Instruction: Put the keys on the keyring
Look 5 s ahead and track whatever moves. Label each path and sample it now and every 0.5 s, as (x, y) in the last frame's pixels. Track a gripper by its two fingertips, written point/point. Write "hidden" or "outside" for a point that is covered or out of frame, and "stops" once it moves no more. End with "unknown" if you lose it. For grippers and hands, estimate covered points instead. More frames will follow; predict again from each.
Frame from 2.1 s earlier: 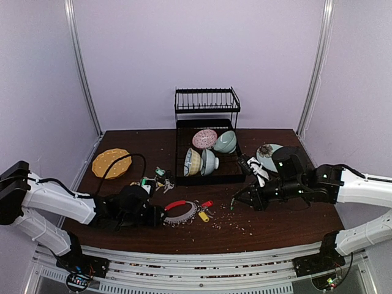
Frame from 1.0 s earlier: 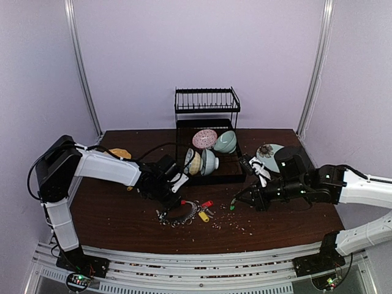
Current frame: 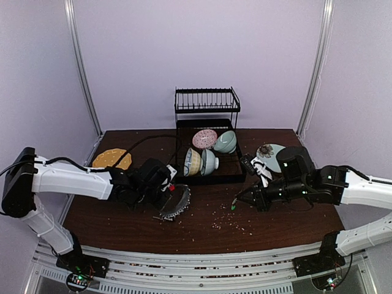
large keyring with red handle: (175, 201) (179, 186) (181, 173) (175, 172) (167, 174) (165, 175) (164, 175) (163, 177) (163, 170) (171, 197) (178, 218)
left gripper: (163, 208)/(166, 206) (173, 193)/(175, 190) (181, 180)/(184, 177) (176, 182)/(178, 180) (175, 174)/(176, 171) (166, 180)/(168, 177) (165, 179)/(168, 176) (166, 180)/(168, 178) (167, 169)/(168, 167) (175, 200)/(177, 198) (183, 223)/(185, 221)

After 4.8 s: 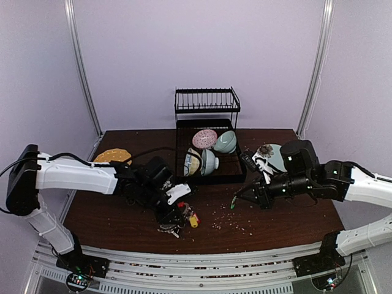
large keyring with red handle: (178, 218) (178, 218) (178, 219) (180, 220) (183, 221) (182, 221) (186, 221) (193, 221) (202, 221) (214, 222) (204, 225)
key with green tag: (233, 203) (234, 204) (234, 205) (238, 207) (240, 208) (240, 208) (239, 208) (238, 207) (236, 208) (228, 213) (229, 215)
left gripper: (181, 223)/(184, 221) (186, 224)/(188, 222) (186, 225)/(189, 224) (184, 230)/(186, 228) (182, 233)/(184, 232) (181, 233)/(183, 231) (185, 227)/(187, 225) (193, 216)/(194, 213) (202, 206)/(202, 203) (210, 206)/(210, 204) (209, 207)/(209, 204)
right gripper: (235, 194)/(236, 196) (236, 194)/(236, 197) (236, 196)/(237, 198) (240, 198)/(240, 200) (242, 199)/(243, 202) (242, 199)/(243, 202) (241, 199)/(242, 201) (240, 198)/(241, 201) (238, 199)/(239, 201) (230, 204)/(230, 207) (230, 205)/(231, 208)

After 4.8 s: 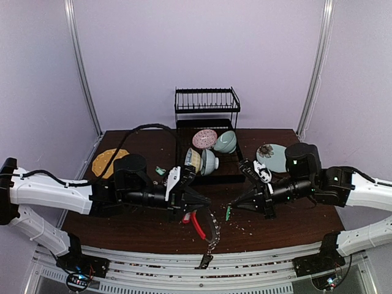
large keyring with red handle: (205, 225) (202, 227) (200, 236) (205, 241) (206, 243) (206, 246) (208, 244) (210, 244) (211, 243) (213, 243) (213, 231)
key with green tag: (228, 213) (230, 218) (231, 217) (234, 218) (236, 220) (236, 220) (235, 220) (236, 220) (236, 220) (236, 221) (235, 218)
left gripper: (211, 203)/(211, 201) (204, 213)/(205, 211) (203, 220)/(205, 218) (209, 223)/(211, 221) (206, 229)/(208, 226) (199, 234)/(201, 232) (201, 232)/(203, 230) (201, 234)/(203, 231) (201, 235)/(202, 233) (200, 236)/(202, 234) (204, 221)/(205, 219)
right gripper: (230, 203)/(230, 206) (232, 209)/(232, 211) (233, 209)/(234, 212) (236, 210)/(237, 213) (236, 212)/(237, 214) (237, 213)/(237, 215) (236, 213)/(237, 215) (237, 212)/(238, 215) (238, 212)/(238, 215) (238, 212)/(239, 214) (236, 209)/(237, 212)

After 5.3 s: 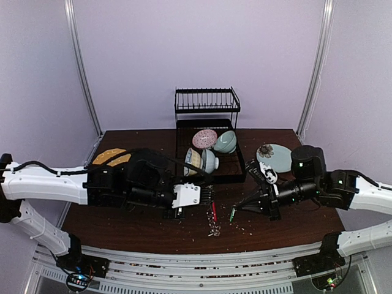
large keyring with red handle: (213, 217) (208, 219) (203, 215) (197, 211) (195, 211) (195, 213) (196, 212) (198, 212) (204, 214) (208, 219) (206, 222)
key with green tag: (232, 214) (232, 216) (234, 219) (235, 221) (230, 232) (229, 237) (232, 233) stops
left gripper: (209, 204)/(209, 202) (205, 227)/(206, 225) (202, 214)/(203, 211) (199, 201)/(200, 198) (191, 199)/(193, 197) (186, 203)/(188, 201) (186, 202)/(188, 201) (190, 201)/(191, 198) (197, 202)/(198, 199) (202, 204)/(203, 201) (203, 203)/(204, 201)
right gripper: (234, 206)/(235, 208) (233, 207)/(234, 209) (235, 210)/(236, 212) (237, 213)/(237, 216) (232, 226)/(233, 228) (233, 233)/(234, 235) (239, 226)/(240, 229) (243, 200)/(244, 203) (228, 189)/(229, 196) (208, 193)/(209, 201) (205, 197)/(206, 201)

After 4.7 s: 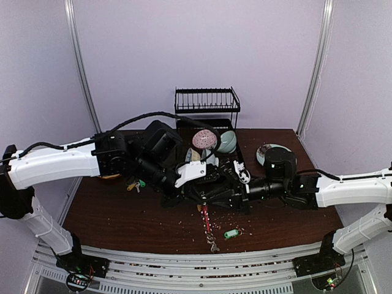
large keyring with red handle: (206, 222) (206, 222) (226, 221) (225, 210) (225, 213) (227, 207) (214, 204) (219, 208) (217, 208) (218, 211) (208, 214)
left gripper: (203, 203)/(204, 201) (203, 203)/(205, 200) (202, 209)/(203, 196) (213, 193)/(213, 182) (220, 186)/(220, 182) (221, 184)/(220, 178) (223, 199)/(222, 179) (216, 188)/(215, 183) (216, 187)/(216, 185) (217, 189)/(217, 186) (211, 195)/(211, 193)
right gripper: (204, 197)/(206, 202) (206, 197)/(207, 200) (225, 197)/(226, 200) (223, 188)/(224, 190) (222, 182)/(223, 185) (221, 176)/(221, 179) (218, 182)/(218, 185) (216, 182)/(217, 184) (217, 182)/(218, 185) (219, 183)/(219, 190) (224, 175)/(224, 186)

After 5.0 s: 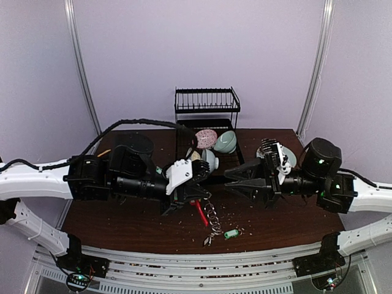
large keyring with red handle: (207, 214) (209, 213) (210, 213) (217, 204) (218, 211) (223, 212) (225, 210) (220, 209) stops
left gripper: (210, 196)/(210, 194) (209, 194)/(209, 191) (209, 194)/(209, 191) (207, 197)/(206, 179) (215, 192)/(214, 178) (217, 191)/(216, 180) (213, 190)/(213, 185) (208, 185)/(208, 182) (209, 189)/(208, 186) (212, 207)/(212, 193) (213, 219)/(212, 193)
right gripper: (224, 173)/(225, 185) (207, 189)/(208, 193) (206, 189)/(208, 193) (217, 182)/(218, 185) (218, 182)/(218, 185) (219, 180)/(219, 183) (217, 183)/(218, 186) (215, 186)/(215, 189) (216, 186)/(217, 189) (220, 186)/(221, 189) (224, 183)/(224, 186)

